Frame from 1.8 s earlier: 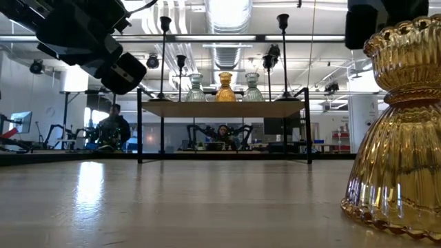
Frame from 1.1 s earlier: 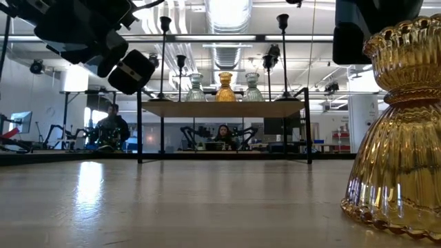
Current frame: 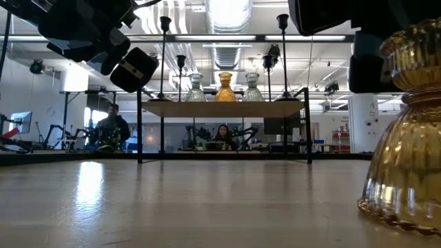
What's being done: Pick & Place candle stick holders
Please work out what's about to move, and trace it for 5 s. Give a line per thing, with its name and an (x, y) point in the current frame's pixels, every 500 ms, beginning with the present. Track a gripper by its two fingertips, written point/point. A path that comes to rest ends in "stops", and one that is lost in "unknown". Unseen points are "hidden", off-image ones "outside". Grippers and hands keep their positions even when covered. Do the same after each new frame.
amber ribbed glass candlestick holder: (432, 128) (434, 112) (322, 83) (253, 62) (249, 62) (238, 53) (225, 39) (223, 39) (212, 54) (225, 41) (232, 57)
robot's left gripper: (118, 50)/(106, 42) (123, 42)/(111, 33) (177, 33)/(172, 25) (232, 49)/(225, 32) (257, 45)/(253, 25) (252, 48)/(247, 25) (256, 42)/(250, 17) (256, 40)/(254, 27) (245, 53)/(245, 42) (234, 27)/(241, 22) (231, 46)/(240, 44)
robot's right gripper: (421, 56)/(414, 77) (411, 70)/(410, 73) (322, 55)/(322, 56) (264, 42)/(264, 43) (258, 40)/(258, 40) (252, 33)/(252, 34) (243, 19)/(243, 20) (242, 18)/(242, 19) (257, 29)/(263, 40) (332, 46)/(340, 52) (388, 66)/(396, 71)

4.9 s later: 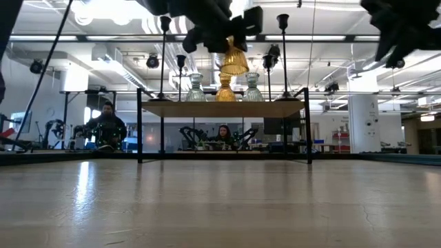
amber ribbed glass candlestick holder: (234, 53) (226, 71) (223, 81) (224, 84) stops
robot's left gripper: (231, 43)/(240, 41) (225, 63)/(235, 61) (218, 72)/(227, 71) (218, 76)/(227, 74) (218, 78)/(227, 76) (223, 81)/(232, 79) (218, 81)/(227, 81) (216, 85)/(225, 85) (220, 87)/(229, 85) (220, 87)/(229, 86) (216, 90)/(234, 88)
robot's right gripper: (376, 62)/(384, 67) (422, 71)/(432, 75) (424, 74)/(433, 78) stops

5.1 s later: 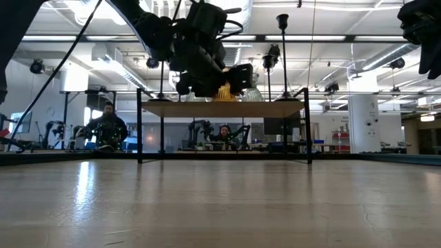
robot's left gripper: (215, 90)/(234, 89) (218, 90)/(236, 88) (216, 89)/(234, 87) (218, 89)/(236, 86) (219, 87)/(236, 84) (219, 83)/(236, 81) (214, 75)/(232, 73) (216, 71)/(234, 69) (215, 58)/(233, 53) (189, 24)/(204, 12) outside
robot's right gripper: (425, 75)/(432, 78) (425, 75)/(432, 78) (425, 74)/(432, 79) (425, 75)/(432, 78) (425, 74)/(432, 79) (425, 75)/(432, 78) (425, 74)/(433, 79) (425, 74)/(433, 79) (425, 74)/(433, 78) (416, 73)/(422, 77) (343, 11)/(343, 11)

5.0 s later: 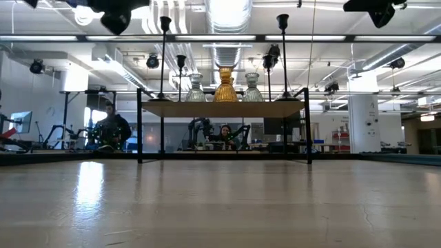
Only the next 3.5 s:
robot's left gripper: outside (119, 22)/(119, 22) (121, 56)/(121, 56) (120, 77)/(119, 76) (110, 53)/(108, 52) (108, 60)/(107, 59) stops
robot's right gripper: (343, 11)/(343, 11) (343, 28)/(343, 28) (357, 37)/(357, 37) (345, 48)/(345, 48) (348, 57)/(347, 57) (348, 67)/(348, 67) stops

